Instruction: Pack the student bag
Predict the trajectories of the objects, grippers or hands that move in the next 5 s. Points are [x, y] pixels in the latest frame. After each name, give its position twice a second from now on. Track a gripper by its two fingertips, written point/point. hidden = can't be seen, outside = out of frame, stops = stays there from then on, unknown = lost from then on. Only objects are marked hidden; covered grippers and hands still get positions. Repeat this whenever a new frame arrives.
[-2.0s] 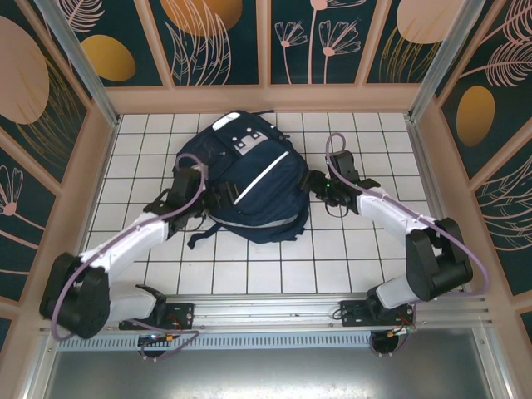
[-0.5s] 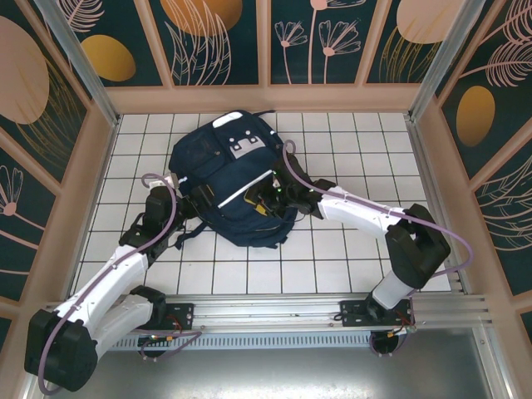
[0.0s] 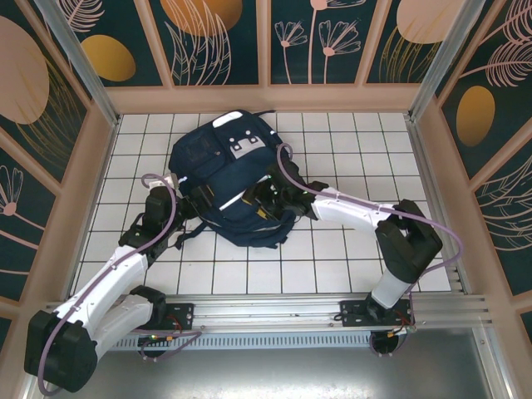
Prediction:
navy blue backpack: [236, 177] [236, 177] [240, 170] [246, 165] [252, 164] [257, 165] [262, 166] [263, 175] [269, 178] stops
robot's left gripper: [183, 201]/[206, 191] [183, 201]/[206, 191] [192, 204]/[213, 196] [203, 208]/[221, 202] [212, 205]/[228, 203] [215, 213]/[230, 217] [224, 214]/[236, 221] [226, 209]/[240, 216] [234, 211]/[240, 214] [236, 215]/[237, 216] [235, 222]/[236, 222]
robot's right gripper: [246, 199]/[257, 210] [249, 197]/[260, 206] [264, 178]/[264, 178] [274, 148]/[274, 148] [281, 147]/[281, 147] [284, 145]/[284, 145] [284, 138]/[284, 138] [290, 161]/[290, 162] [297, 168]/[297, 168] [298, 174]/[298, 174] [286, 181]/[286, 181]

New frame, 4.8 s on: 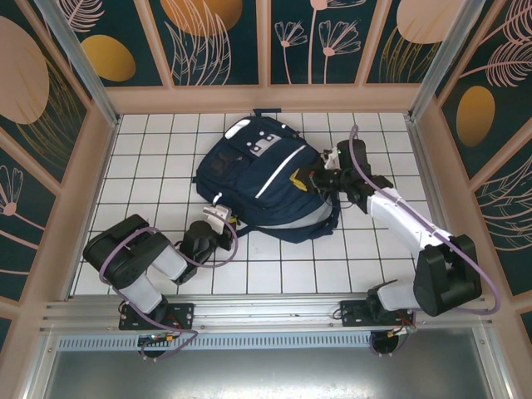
robot's left gripper: [234, 220]/[235, 220] [237, 222]/[237, 223] [242, 231]/[242, 231] [255, 239]/[255, 240] [266, 238]/[267, 238] [268, 237]/[268, 238] [269, 236]/[269, 236] [267, 233]/[267, 233] [236, 220]/[249, 221] [207, 238]/[226, 225] [221, 230]/[225, 227]
robot's right gripper: [292, 179]/[292, 179] [283, 182]/[283, 182] [291, 187]/[291, 187] [303, 179]/[318, 191] [291, 240]/[299, 242] [276, 244]/[283, 246] [271, 242]/[276, 243] [274, 238]/[274, 238] [284, 240]/[284, 240] [292, 236]/[292, 236] [292, 234]/[292, 234]

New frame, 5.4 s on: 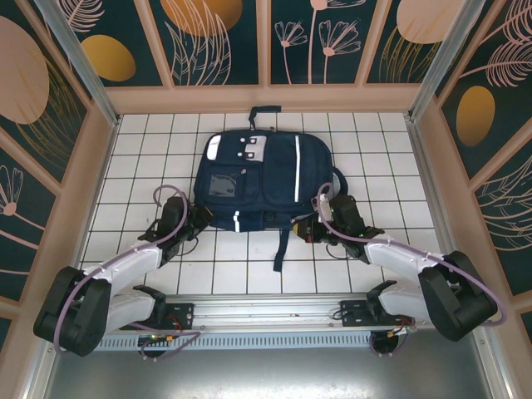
navy blue backpack: [267, 179] [278, 168] [287, 164] stops
robot's left gripper: [204, 215]/[206, 213] [212, 194]/[213, 193] [198, 178]/[212, 166] [206, 211]/[218, 196] [243, 208]/[250, 196] [249, 196]/[251, 193] [249, 196]/[249, 195] [251, 197]/[251, 196] [249, 196]/[249, 195] [236, 199]/[246, 187] [256, 203]/[263, 196]
robot's right gripper: [297, 228]/[297, 228] [309, 213]/[309, 213] [297, 219]/[297, 219] [288, 216]/[288, 216] [287, 215]/[287, 215] [286, 217]/[287, 217] [289, 220]/[289, 220] [300, 222]/[300, 222] [309, 219]/[309, 219] [292, 226]/[292, 226] [303, 221]/[311, 226]

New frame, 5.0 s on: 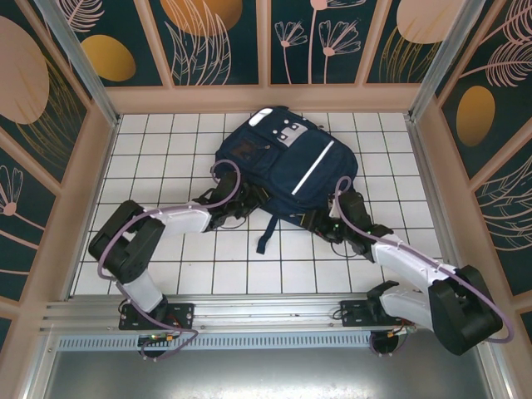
robot's left gripper: [256, 203]/[264, 196] [263, 204]/[268, 199] [264, 204]/[269, 200] [267, 204]/[271, 201] [268, 206]/[272, 202] [265, 205]/[268, 202] [257, 205]/[260, 202] [241, 208]/[254, 196] [246, 223]/[257, 211] [252, 216]/[259, 208] [252, 215]/[260, 202]
robot's right gripper: [303, 221]/[311, 226] [299, 221]/[304, 225] [298, 223]/[304, 228] [295, 218]/[300, 222] [297, 220]/[298, 220] [310, 220]/[310, 221] [323, 220]/[323, 221] [293, 223]/[293, 223] [278, 224]/[278, 224] stops

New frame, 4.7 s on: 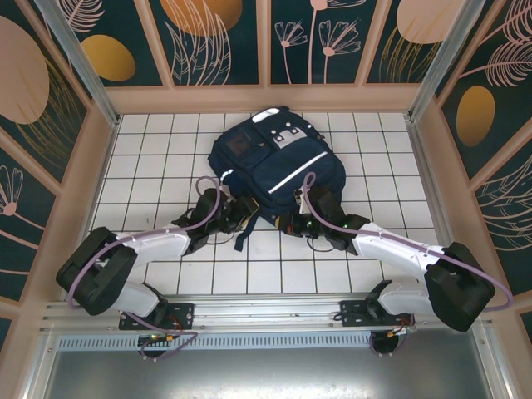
navy blue backpack: [278, 167] [277, 167] [277, 167] [274, 169] [271, 172] [269, 173] [269, 174] [264, 177] [259, 177] stops
robot's left gripper: [250, 215]/[257, 206] [254, 215]/[261, 204] [259, 207]/[260, 207] [248, 205]/[249, 205] [238, 204]/[238, 203] [232, 205]/[233, 205] [227, 205]/[232, 201] [211, 190]/[225, 180] [203, 216]/[216, 203] [214, 219]/[222, 209] [217, 224]/[224, 216]
robot's right gripper: [278, 223]/[278, 223] [275, 222]/[276, 222] [276, 222]/[276, 222] [282, 223]/[282, 223] [294, 221]/[294, 221] [309, 220]/[310, 220] [319, 218]/[319, 218] [286, 229]/[286, 229] [253, 223]/[253, 223] [245, 223]/[246, 223] [246, 221]/[246, 221]

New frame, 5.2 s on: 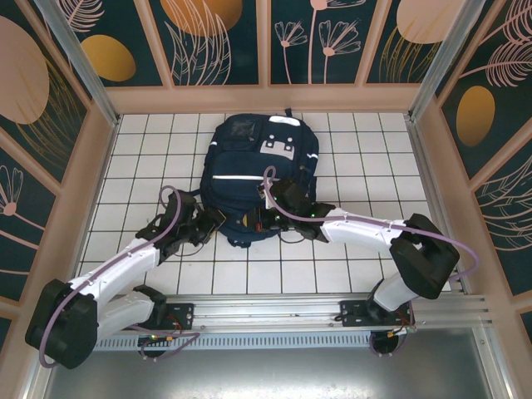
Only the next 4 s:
robot's left gripper: [217, 227]/[223, 219] [218, 230]/[225, 221] [221, 225]/[221, 224] [220, 223]/[220, 223] [211, 218]/[212, 217] [208, 216]/[208, 215] [208, 216]/[208, 216] [205, 215]/[205, 215] [202, 210]/[203, 210]
robot's right gripper: [246, 220]/[246, 220] [246, 221]/[246, 221] [255, 226]/[255, 226] [272, 228]/[273, 228] [293, 219]/[293, 219] [307, 210]/[307, 210] [313, 207]/[314, 207] [310, 210]/[314, 212] [284, 225]/[293, 220]

